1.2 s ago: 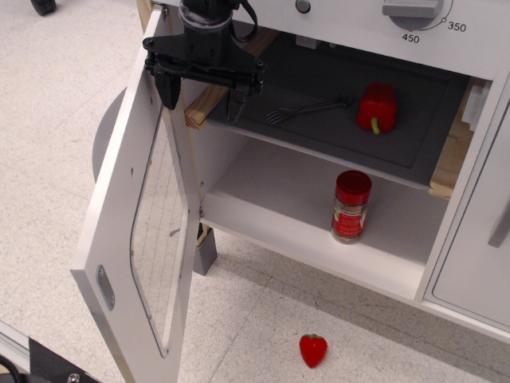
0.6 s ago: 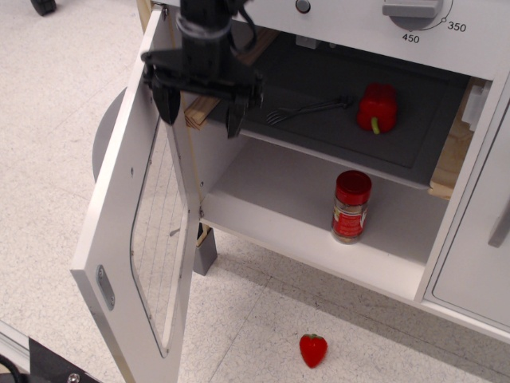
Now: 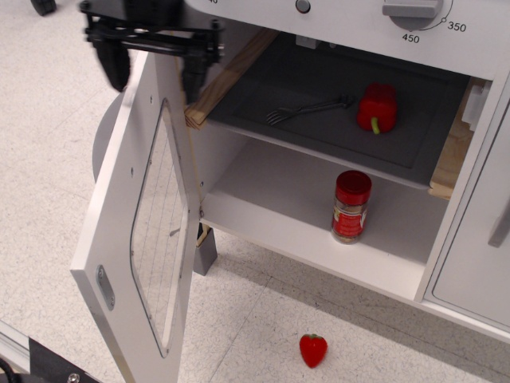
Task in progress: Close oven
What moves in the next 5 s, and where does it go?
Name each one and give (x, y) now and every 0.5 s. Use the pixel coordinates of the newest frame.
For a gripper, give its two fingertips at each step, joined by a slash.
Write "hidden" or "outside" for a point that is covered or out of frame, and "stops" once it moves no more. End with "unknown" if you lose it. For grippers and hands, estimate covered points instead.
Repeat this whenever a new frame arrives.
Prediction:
white oven door with window and gray handle: (143, 223) (152, 221) (197, 211) (241, 200) (285, 190) (292, 181) (300, 172) (300, 172) (302, 168) (309, 157) (313, 149)
black robot gripper: (120, 90)/(190, 104) (95, 114)/(165, 127) (149, 114)/(220, 122) (204, 113)/(275, 116) (258, 113)/(329, 111) (257, 143)/(334, 151) (256, 173)/(339, 191) (293, 186)/(366, 205) (326, 186)/(391, 205) (343, 167)/(405, 185) (349, 154)/(409, 170)

